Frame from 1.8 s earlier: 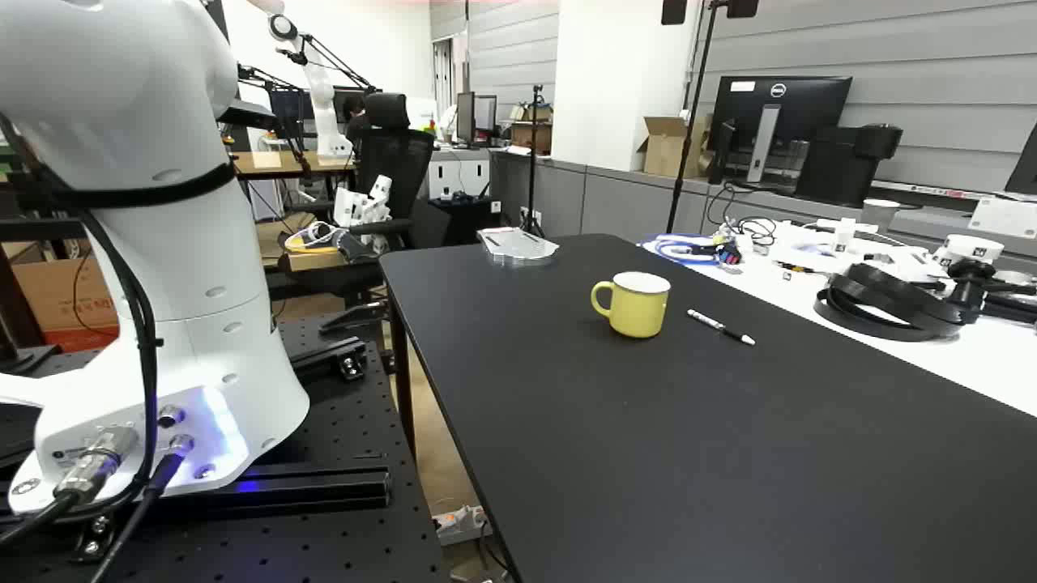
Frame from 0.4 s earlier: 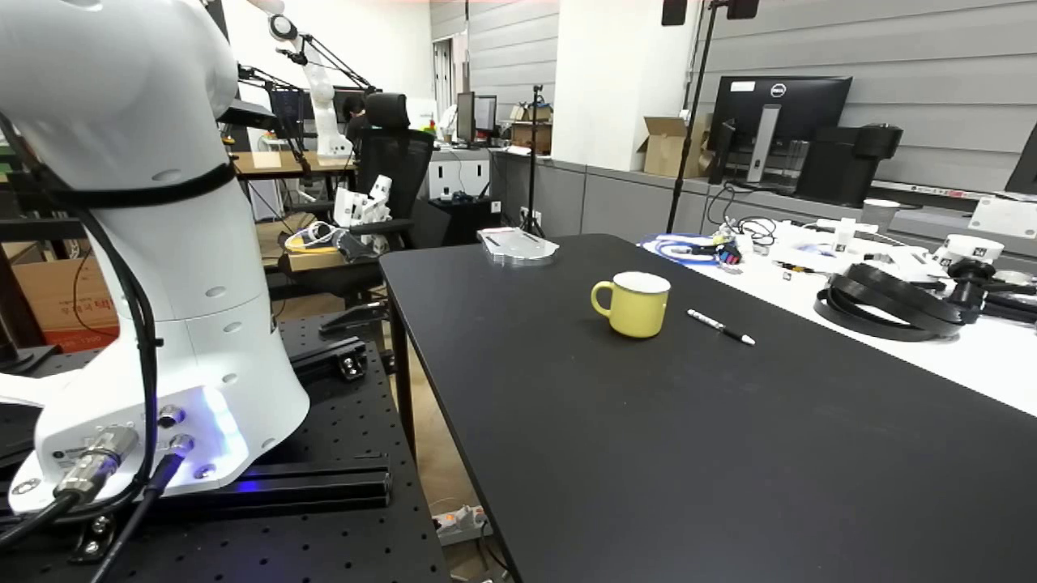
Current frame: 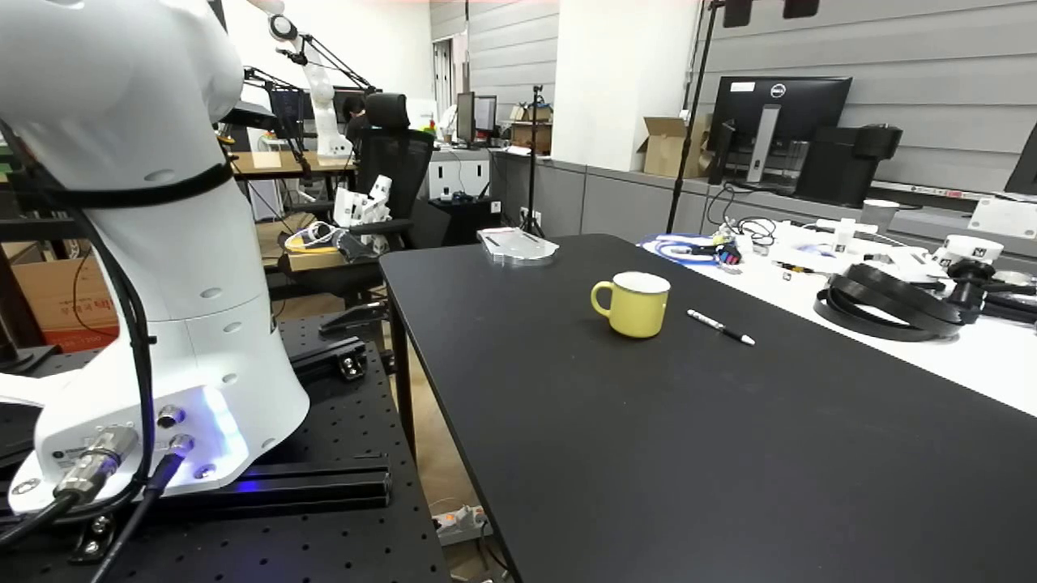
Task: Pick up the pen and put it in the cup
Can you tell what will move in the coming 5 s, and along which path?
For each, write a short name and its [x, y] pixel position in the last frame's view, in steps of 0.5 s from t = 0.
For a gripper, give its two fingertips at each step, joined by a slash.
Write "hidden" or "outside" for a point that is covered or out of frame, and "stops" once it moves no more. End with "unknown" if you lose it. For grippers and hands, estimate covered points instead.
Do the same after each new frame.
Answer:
gripper: [801, 14]/[742, 24] [930, 27]/[881, 34] [899, 68]/[900, 59] [817, 107]/[838, 99] [797, 109]/[819, 101] [797, 109]/[818, 101] [775, 185]/[796, 178] [740, 256]/[764, 248] [720, 295]/[746, 283] [713, 314]/[739, 301] [710, 331]/[736, 318]

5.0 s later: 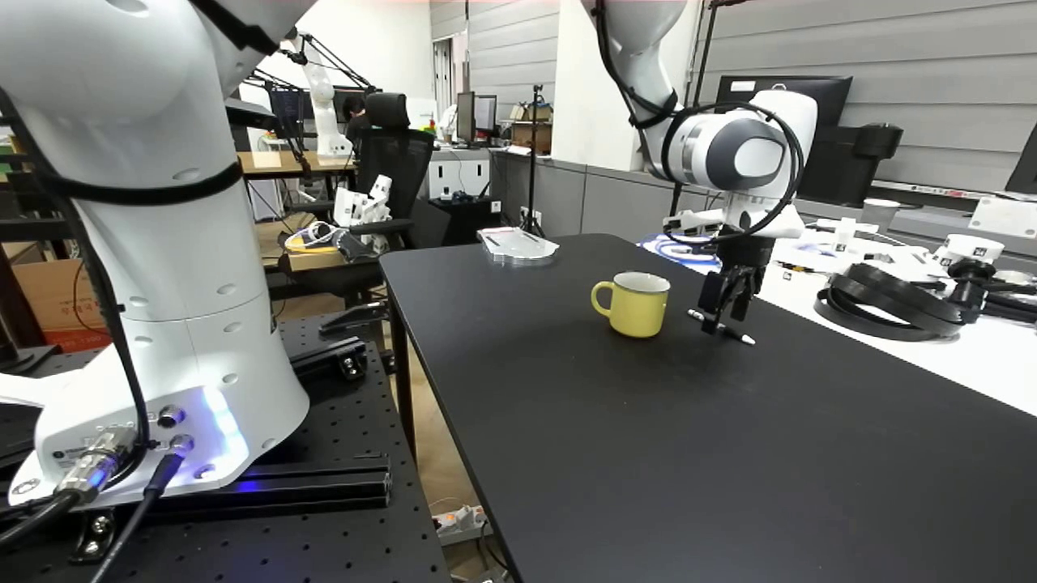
white and black pen: [721, 327] [719, 327] [725, 326] [734, 310] [750, 265] [766, 219] [733, 206] [693, 220] [675, 234] [668, 243] [669, 243]
gripper: [710, 331]/[736, 318] [717, 344]/[736, 334] [729, 340]/[734, 337] [762, 322]/[765, 320] [801, 257]/[804, 256] [810, 202]/[810, 202] [756, 197]/[755, 199] [714, 213]/[713, 214] [695, 233]/[696, 233] [690, 240]/[691, 239] [690, 240]/[691, 240]

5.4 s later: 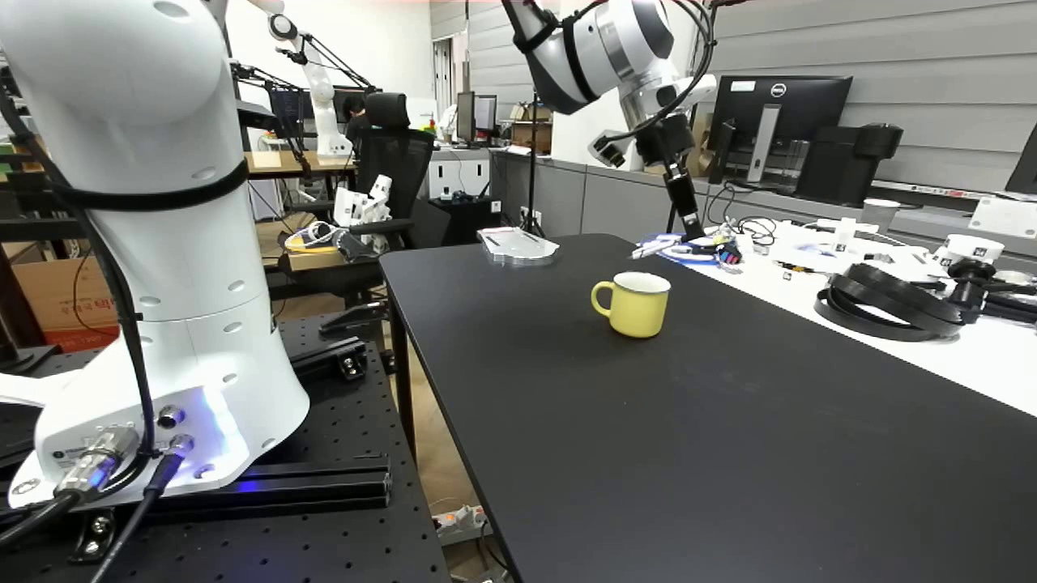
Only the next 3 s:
white and black pen: [674, 243] [683, 251] [678, 260] [668, 270] [660, 283] [653, 295] [653, 295]
gripper: [697, 236]/[697, 236] [707, 240]/[707, 239] [705, 249]/[704, 248] [693, 261]/[692, 260] [680, 273]/[680, 272] [687, 260]/[686, 255] [699, 222]/[698, 217]

